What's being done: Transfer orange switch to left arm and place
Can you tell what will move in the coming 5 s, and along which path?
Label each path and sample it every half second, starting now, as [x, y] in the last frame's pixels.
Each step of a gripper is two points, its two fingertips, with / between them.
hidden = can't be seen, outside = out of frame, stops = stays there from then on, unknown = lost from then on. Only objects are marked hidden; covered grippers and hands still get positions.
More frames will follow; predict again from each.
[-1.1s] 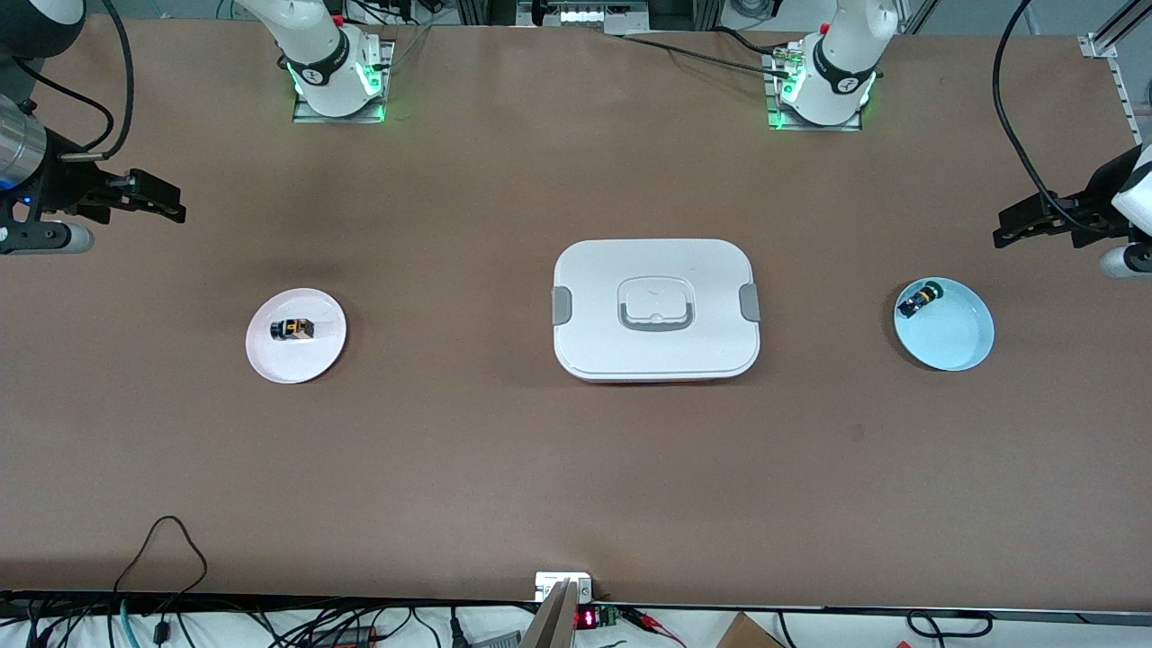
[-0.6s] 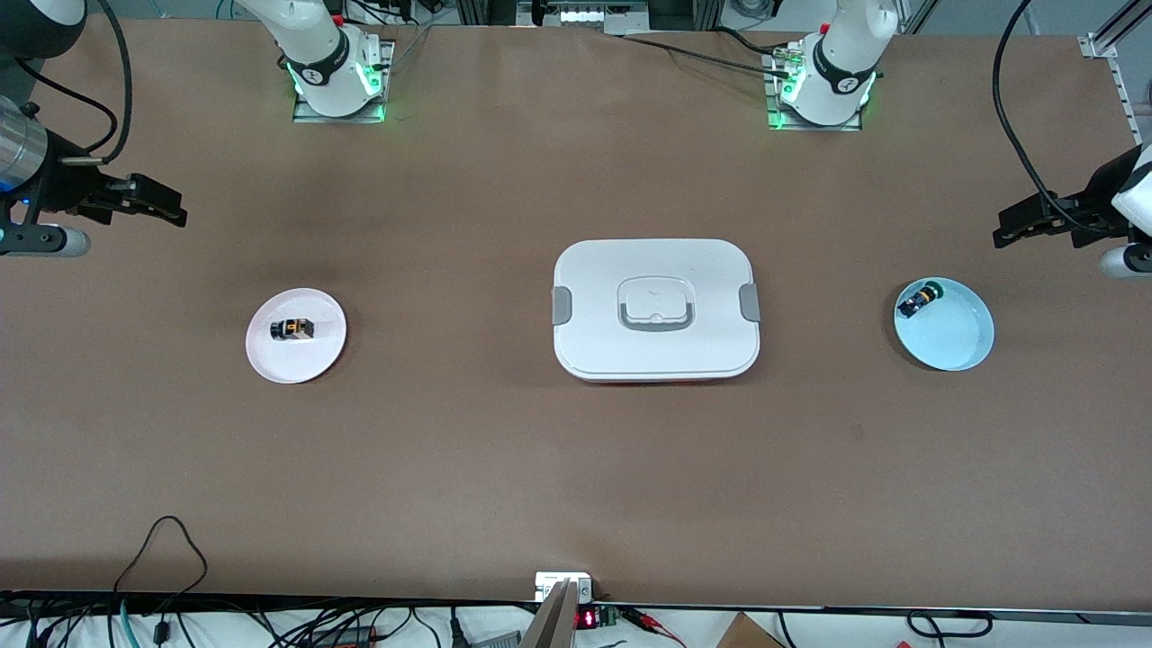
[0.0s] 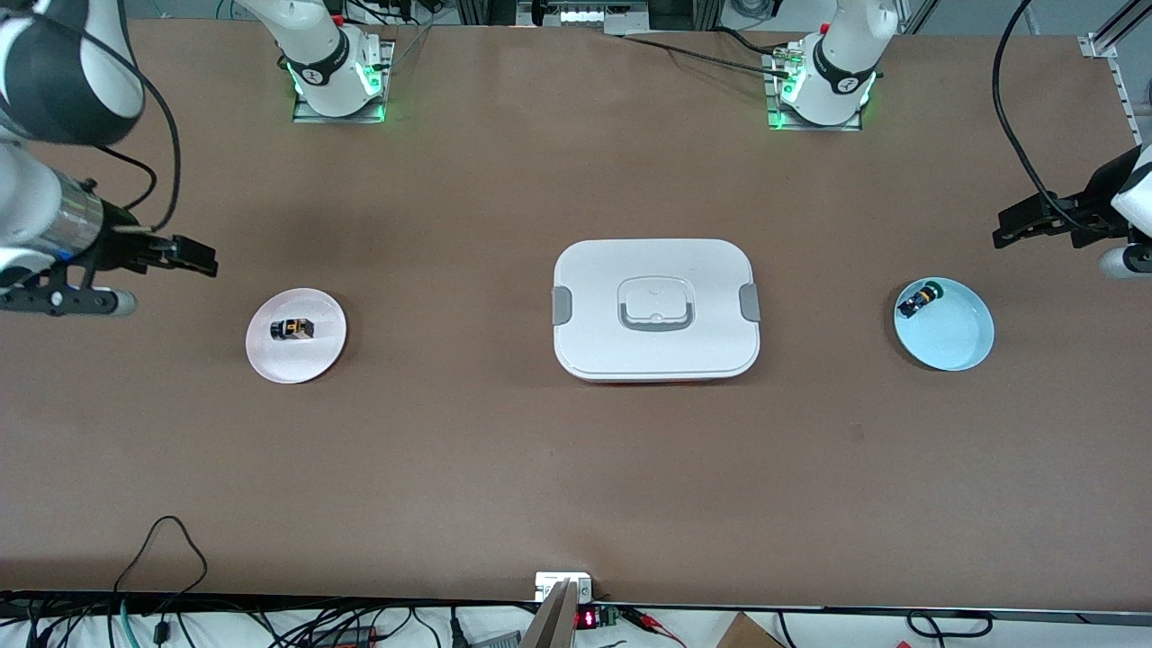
orange and black switch: [292, 329] [292, 329] [292, 329] [292, 329] [292, 329] [292, 329] [292, 329] [329, 323] [373, 316] [467, 282] [572, 232]
robot's left gripper: [998, 241]/[1070, 242] [997, 242]/[1069, 242] [996, 242]/[1068, 243] [996, 242]/[1068, 243] [997, 242]/[1069, 243] [998, 242]/[1070, 243] [998, 243]/[1070, 243] [996, 244]/[1068, 244] [981, 245]/[1044, 246] [931, 254]/[964, 254] [844, 257]/[849, 254]
robot's right gripper: [147, 267]/[210, 270] [194, 304]/[252, 306] [245, 329]/[296, 326] [256, 329]/[303, 321] [264, 329]/[310, 321] [272, 328]/[315, 319] [283, 333]/[316, 322] [283, 343]/[318, 326] [340, 333]/[374, 304] [465, 297]/[484, 254] [577, 260]/[577, 209]

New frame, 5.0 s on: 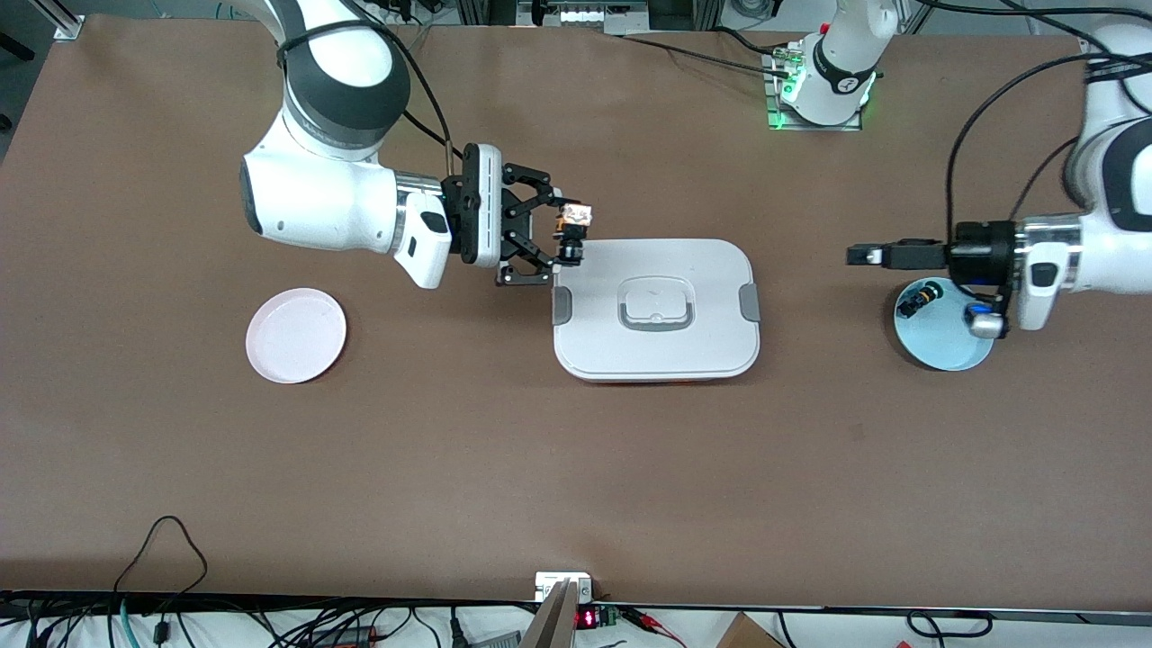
orange and black switch: [572, 232] [611, 236] [632, 236] [636, 233] [647, 238] [663, 247] [680, 256] [774, 274] [874, 294] [948, 313] [959, 326]
robot's left gripper: [844, 257]/[849, 254] [734, 276]/[728, 265] [678, 266]/[671, 255] [629, 243]/[628, 236] [623, 243]/[622, 239] [623, 244]/[623, 243] [655, 262]/[655, 261] [747, 279]/[756, 280] [867, 292]/[883, 292] [945, 318]/[964, 319] [957, 335]/[975, 337]
robot's right gripper: [577, 260]/[577, 209] [622, 263]/[620, 209] [642, 262]/[641, 208] [647, 258]/[646, 204] [649, 262]/[648, 208] [651, 264]/[651, 211] [646, 274]/[649, 202] [596, 303]/[600, 235] [508, 316]/[508, 253] [421, 316]/[438, 271] [330, 308]/[371, 293]

